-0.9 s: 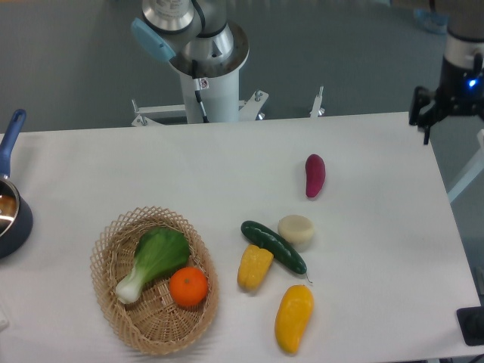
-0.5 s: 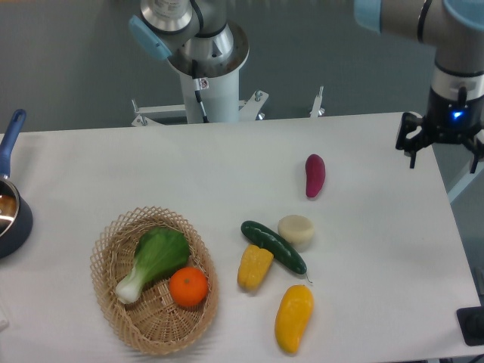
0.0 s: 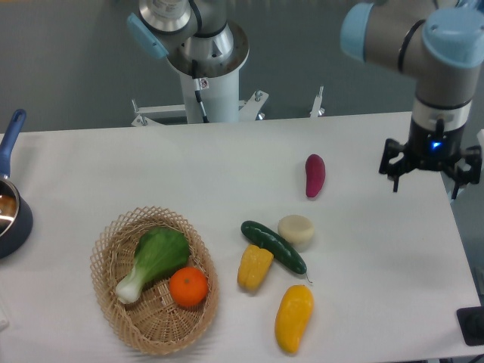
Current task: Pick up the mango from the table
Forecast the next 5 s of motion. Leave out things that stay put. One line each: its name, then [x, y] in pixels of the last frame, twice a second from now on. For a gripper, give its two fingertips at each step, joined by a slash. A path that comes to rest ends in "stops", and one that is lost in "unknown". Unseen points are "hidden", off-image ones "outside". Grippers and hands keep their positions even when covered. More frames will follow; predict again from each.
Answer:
yellow mango: [293, 318] [293, 318] [293, 318] [293, 318] [293, 318] [293, 318] [293, 318] [292, 320] [298, 325] [308, 312] [315, 299]
gripper: [449, 193]/[396, 186] [430, 226]/[377, 221] [391, 284]/[340, 276] [347, 318]/[300, 305] [328, 321]/[284, 309] [320, 317]/[278, 304] [317, 316]/[275, 303] [312, 316]/[278, 305] [306, 317]/[289, 311] [313, 319]/[290, 315] [334, 280]/[308, 278]

